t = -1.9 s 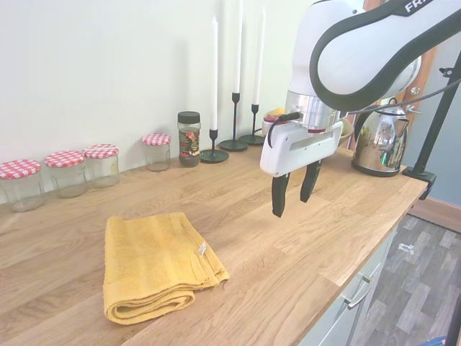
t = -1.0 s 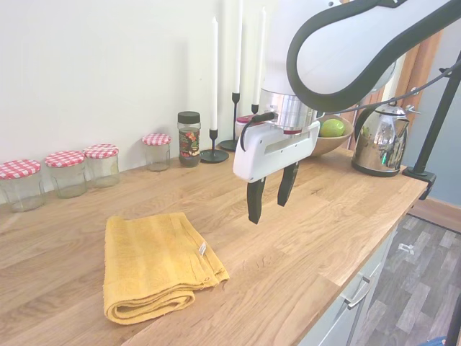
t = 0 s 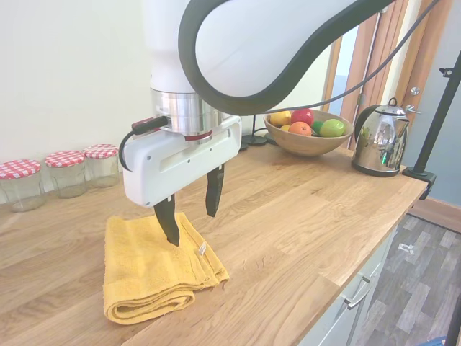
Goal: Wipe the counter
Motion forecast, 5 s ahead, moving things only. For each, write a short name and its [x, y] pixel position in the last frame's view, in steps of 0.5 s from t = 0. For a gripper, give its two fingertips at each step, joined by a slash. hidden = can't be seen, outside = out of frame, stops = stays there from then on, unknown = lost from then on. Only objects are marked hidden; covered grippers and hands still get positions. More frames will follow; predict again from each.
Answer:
robot gripper: [176, 246]/[212, 217] [162, 249]/[198, 220] [155, 254]/[191, 225] [157, 255]/[191, 227] [164, 250]/[186, 232] [168, 245]/[181, 235] [173, 240]/[176, 238] [171, 240]/[178, 235] [169, 239]/[180, 231] [166, 241]/[183, 228] [162, 246]/[189, 225]

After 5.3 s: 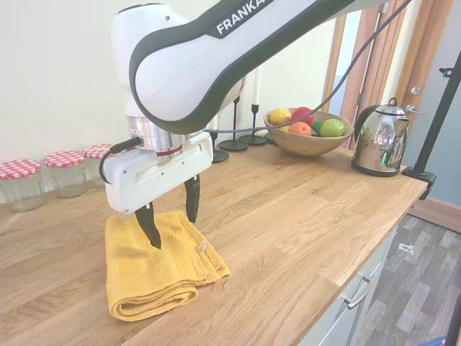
yellow folded towel: [160, 264] [160, 264] [160, 264] [160, 264] [161, 263] [162, 261] [163, 259] [165, 257] [187, 232] [226, 210] [258, 195]
robot gripper: [159, 249]/[193, 223] [161, 256]/[194, 230] [161, 260]/[194, 234] [161, 260]/[193, 234] [163, 258]/[190, 235] [167, 254]/[184, 237] [171, 251]/[180, 238] [172, 249]/[180, 237] [193, 227]/[201, 217] [231, 208]/[238, 199] [261, 192]/[269, 185]

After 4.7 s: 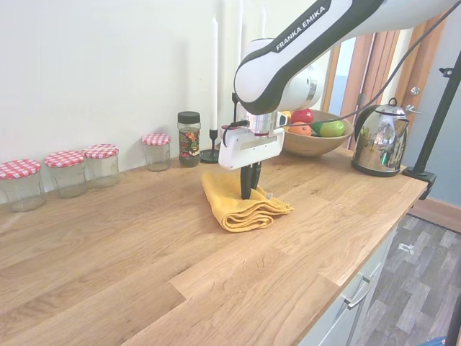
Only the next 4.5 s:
yellow folded towel: [242, 202] [269, 190] [289, 184] [275, 190] [261, 195] [237, 209] [211, 229] [183, 250] [169, 260] [161, 264]
robot gripper: [246, 199]/[254, 191] [272, 188]/[279, 182] [291, 183]/[298, 177] [278, 189]/[285, 181] [265, 194]/[272, 186] [241, 206]/[249, 197] [216, 224]/[223, 215] [189, 243]/[197, 232] [175, 249]/[183, 238] [165, 254]/[178, 239]

